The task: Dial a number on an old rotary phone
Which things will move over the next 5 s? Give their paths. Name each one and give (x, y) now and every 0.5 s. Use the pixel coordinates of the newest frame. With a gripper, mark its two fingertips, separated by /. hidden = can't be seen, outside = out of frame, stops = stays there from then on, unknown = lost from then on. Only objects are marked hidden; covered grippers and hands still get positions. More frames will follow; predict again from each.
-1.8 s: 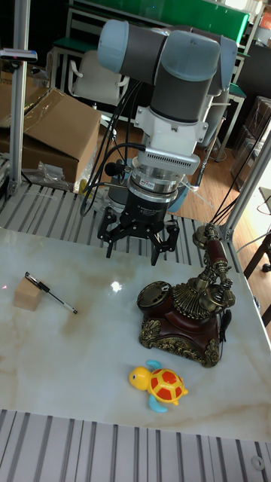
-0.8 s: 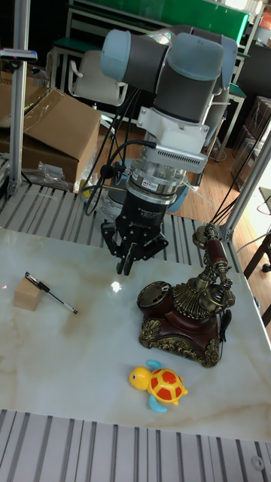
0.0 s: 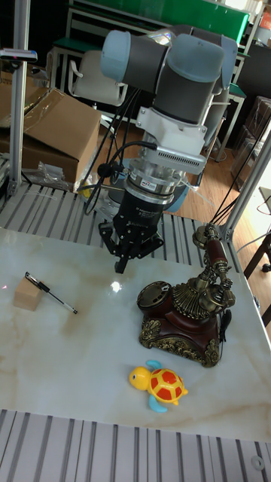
black two-finger gripper: (117, 272)/(121, 272) (121, 267)/(124, 268) (119, 265)/(123, 266) (118, 263)/(121, 264) (116, 262)/(119, 263) (113, 264)/(117, 264) (118, 271)/(122, 272) (123, 278)/(127, 279) (117, 277)/(124, 277) (106, 274)/(118, 274) (96, 272)/(108, 271)

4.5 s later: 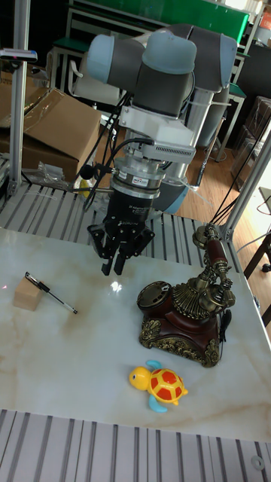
black two-finger gripper: (106, 274)/(118, 274) (96, 272)/(108, 271) (85, 270)/(98, 267) (75, 268)/(88, 264) (75, 272)/(89, 268) (79, 273)/(92, 269) (85, 272)/(98, 268) (90, 276)/(103, 272) (81, 277)/(94, 272) (69, 278)/(82, 271) (56, 279)/(69, 270)

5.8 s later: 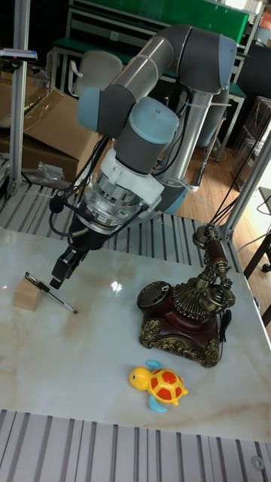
black two-finger gripper: (55, 287)/(66, 277) (55, 289)/(65, 279) (55, 292)/(64, 282) (55, 295)/(63, 284) (55, 297)/(63, 286) (53, 298)/(61, 287) (51, 299)/(59, 288) (48, 300)/(57, 289) (47, 300)/(55, 289) (45, 300)/(53, 289) (44, 299)/(52, 289)

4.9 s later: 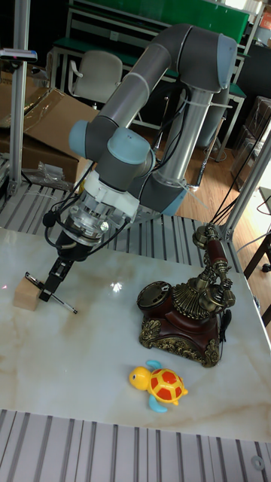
black pen: (51, 293) (52, 291) (53, 290) (59, 280) (67, 269) (70, 266) (73, 264) (82, 265) (95, 266) (108, 268) (117, 268)
black two-finger gripper: (44, 300)/(52, 289) (45, 298)/(51, 290) (46, 296)/(49, 291) (52, 285)/(55, 282) (60, 273)/(63, 270) (63, 270)/(67, 267) (66, 269)/(70, 266) (75, 269)/(79, 266) (89, 271)/(92, 268) (101, 273)/(104, 269) (111, 274)/(114, 270)

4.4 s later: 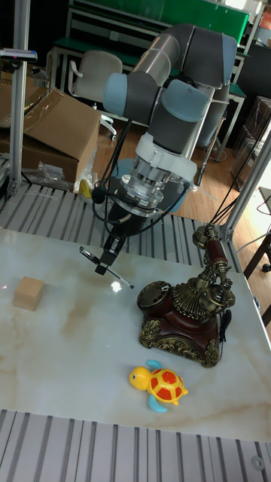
black pen: (106, 268) (115, 268) (125, 269) (131, 269) (134, 270) (136, 271) (138, 272) (139, 273) (137, 277) (133, 282) (129, 286)
black two-finger gripper: (100, 273)/(102, 269) (109, 274)/(112, 270) (118, 274)/(121, 270) (125, 275)/(127, 271) (127, 276)/(130, 272) (129, 276)/(132, 273) (131, 277)/(133, 274) (133, 278)/(135, 275) (130, 283)/(132, 279) (125, 288)/(128, 284) (121, 294)/(124, 289)

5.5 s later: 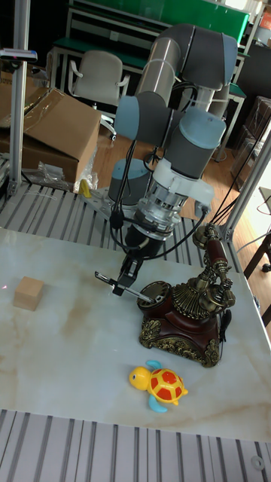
black pen: (124, 288) (123, 285) (123, 282) (124, 279) (134, 274) (138, 274) (139, 275) (137, 275) (134, 280) (131, 285) (126, 291)
black two-finger gripper: (117, 294)/(119, 290) (116, 291)/(119, 287) (115, 289)/(118, 284) (117, 285)/(119, 281) (126, 280)/(128, 276) (130, 280)/(133, 276) (130, 281)/(133, 277) (129, 281)/(131, 278) (126, 286)/(128, 282) (123, 292)/(126, 287) (118, 298)/(121, 293)

